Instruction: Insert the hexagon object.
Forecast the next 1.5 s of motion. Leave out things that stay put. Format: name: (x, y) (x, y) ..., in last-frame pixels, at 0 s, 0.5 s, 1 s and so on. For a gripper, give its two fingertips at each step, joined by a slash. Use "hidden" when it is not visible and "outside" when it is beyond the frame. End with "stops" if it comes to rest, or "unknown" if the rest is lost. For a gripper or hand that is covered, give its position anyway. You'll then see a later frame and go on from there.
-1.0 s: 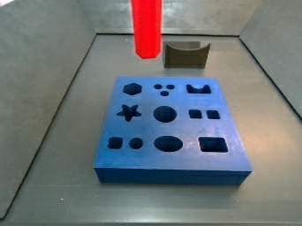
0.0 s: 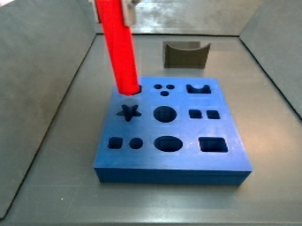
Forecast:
red hexagonal peg: (119, 42) (119, 45) (122, 50) (129, 61)
robot gripper: (100, 22)/(128, 25) (102, 24)/(126, 29) (107, 31)/(129, 35) (116, 44)/(138, 50)

